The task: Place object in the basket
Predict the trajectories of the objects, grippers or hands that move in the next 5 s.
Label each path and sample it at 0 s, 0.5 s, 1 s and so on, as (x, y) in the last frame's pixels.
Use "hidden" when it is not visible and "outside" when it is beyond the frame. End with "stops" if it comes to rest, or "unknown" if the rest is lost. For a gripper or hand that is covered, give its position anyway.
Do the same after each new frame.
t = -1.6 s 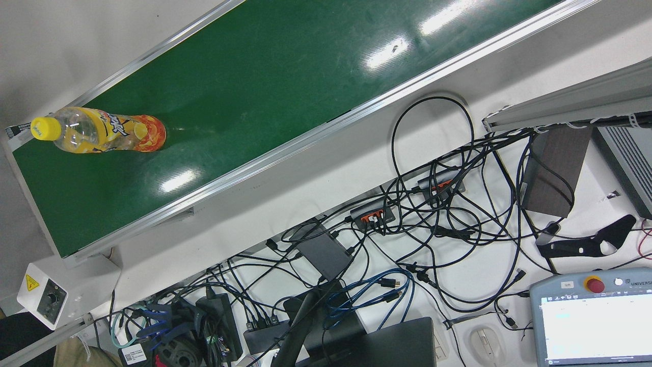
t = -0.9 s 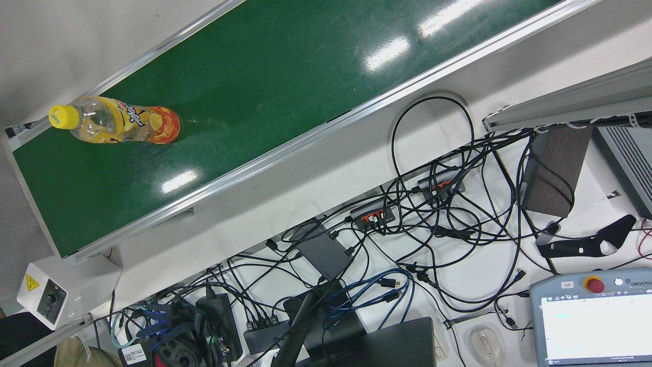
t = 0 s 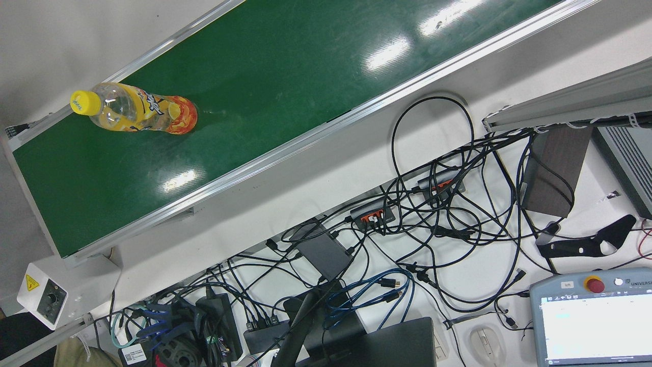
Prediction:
plastic bottle with yellow cap: (134, 109) (147, 102) (159, 94) (171, 87) (183, 79) (196, 71) (209, 63) (223, 55) (237, 47) (252, 39) (266, 30)

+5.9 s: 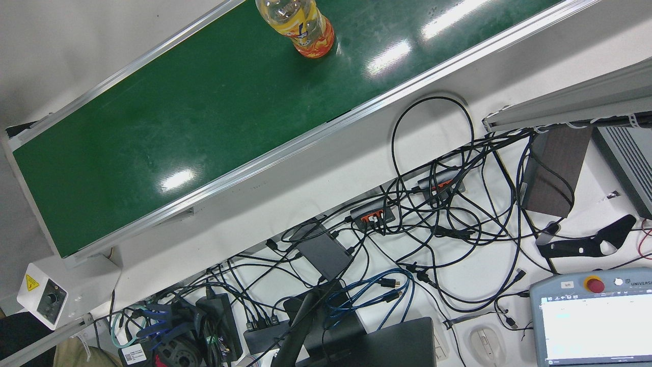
plastic bottle with yellow cap: (292, 15) (307, 10) (321, 5) (336, 0) (351, 0) (366, 0) (380, 0) (391, 0) hidden hidden hidden

